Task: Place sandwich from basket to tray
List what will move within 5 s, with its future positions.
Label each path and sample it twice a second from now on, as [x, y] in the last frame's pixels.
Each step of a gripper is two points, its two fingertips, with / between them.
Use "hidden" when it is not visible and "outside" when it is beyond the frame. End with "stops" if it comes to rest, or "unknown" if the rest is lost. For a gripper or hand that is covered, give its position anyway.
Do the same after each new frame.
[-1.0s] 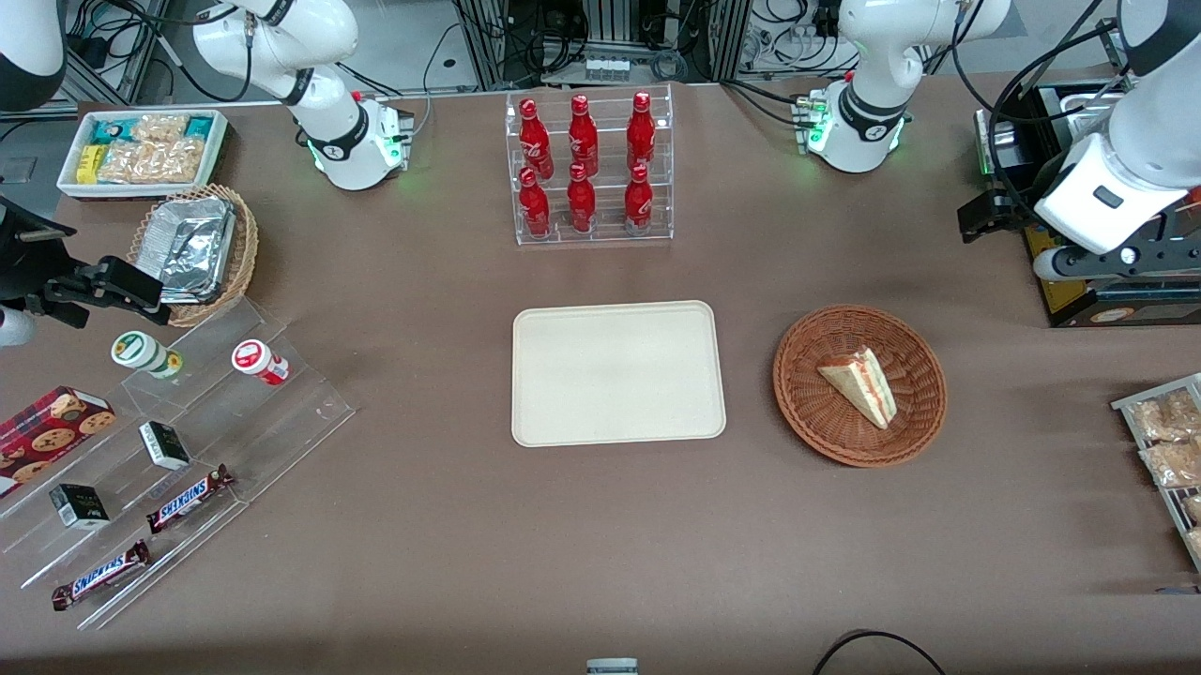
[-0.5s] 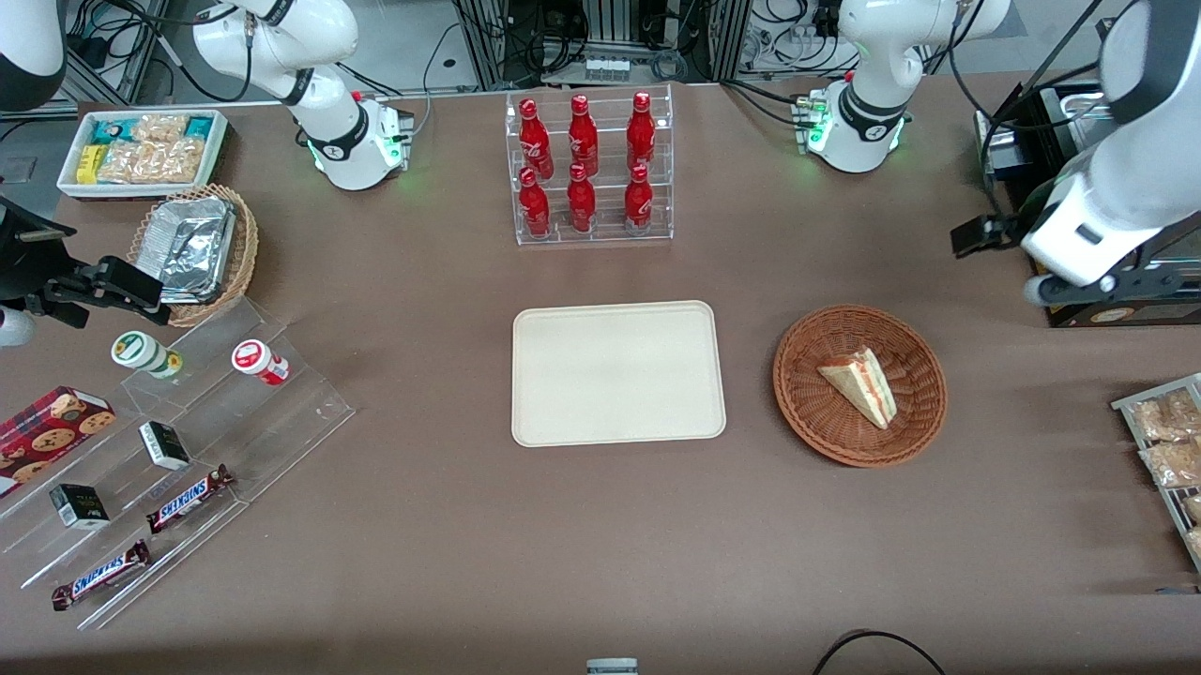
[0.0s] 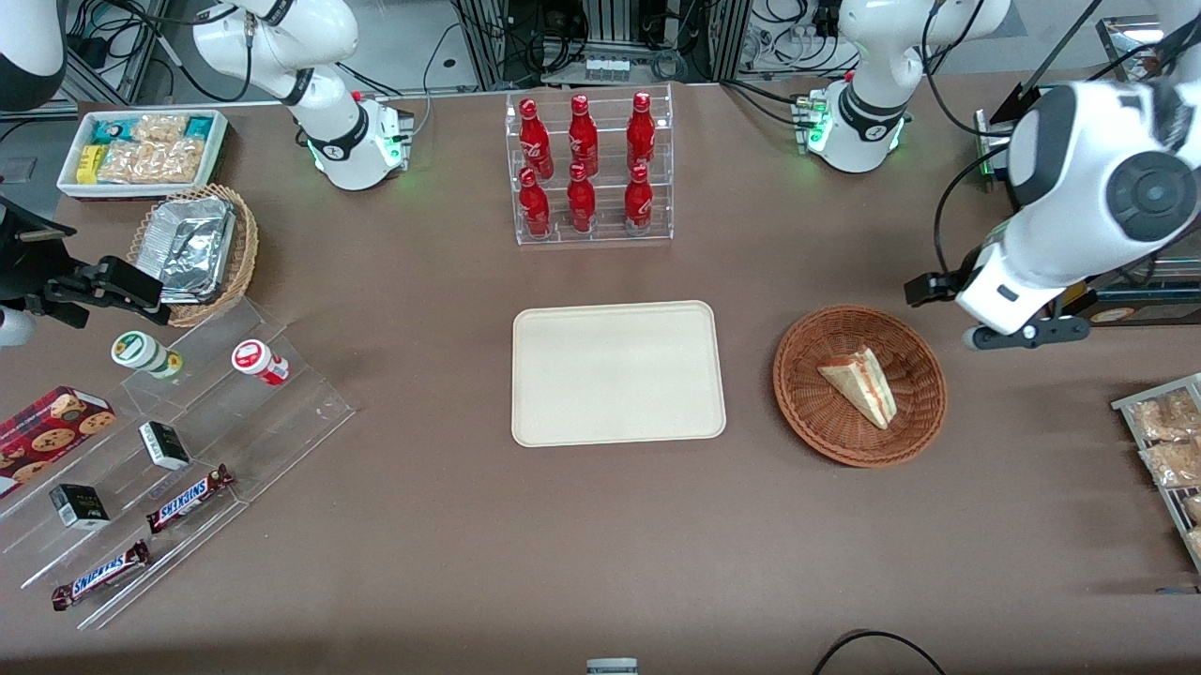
triangular sandwich: [859, 384] [859, 384] [859, 384] [859, 384] [859, 384] [849, 381] [818, 373] [761, 372] [684, 375] [628, 376] [616, 375]
gripper: [915, 301]/[977, 294] [883, 330]/[936, 316] [860, 357]/[901, 327] [849, 383]/[881, 348] [845, 383]/[871, 353] [860, 363]/[867, 356] [840, 351]/[849, 345] [759, 344]/[767, 342] [672, 340]/[680, 338] [611, 346]/[618, 344] [608, 350]/[616, 348]

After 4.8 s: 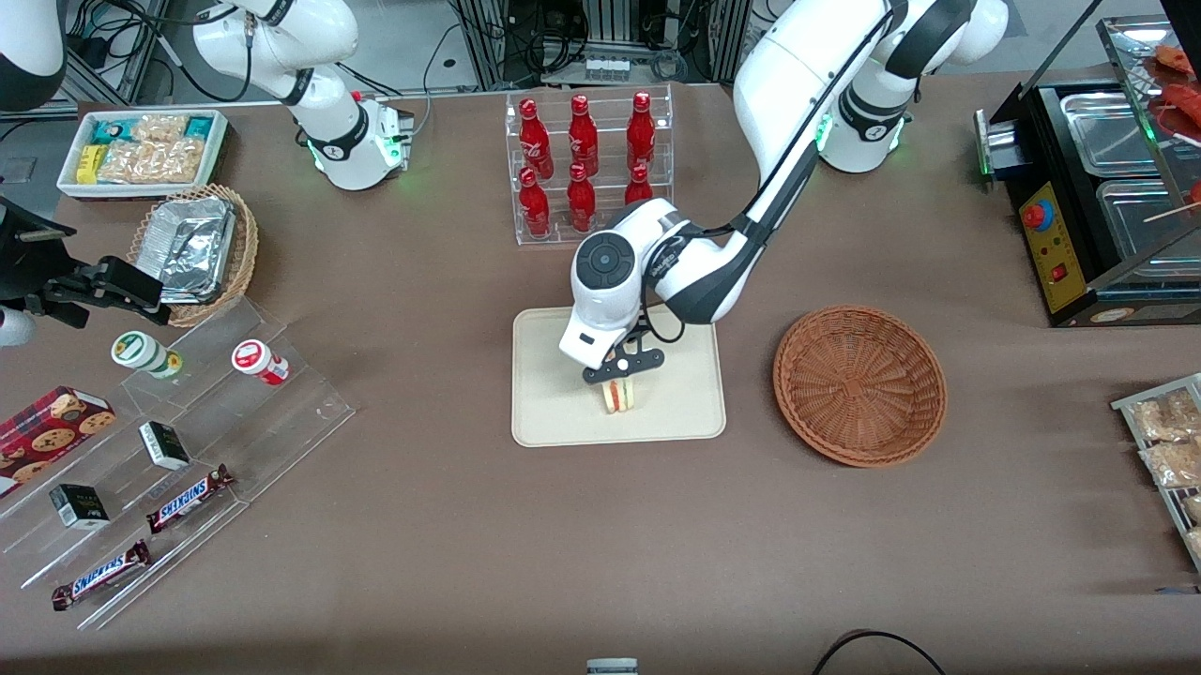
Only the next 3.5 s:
gripper: [607, 349]/[615, 347] [600, 353]/[625, 346] [587, 342]/[640, 331] [654, 331]/[712, 321] [742, 336]/[805, 328] [799, 321]/[864, 317] [877, 287]/[947, 291] [955, 240]/[1030, 247]

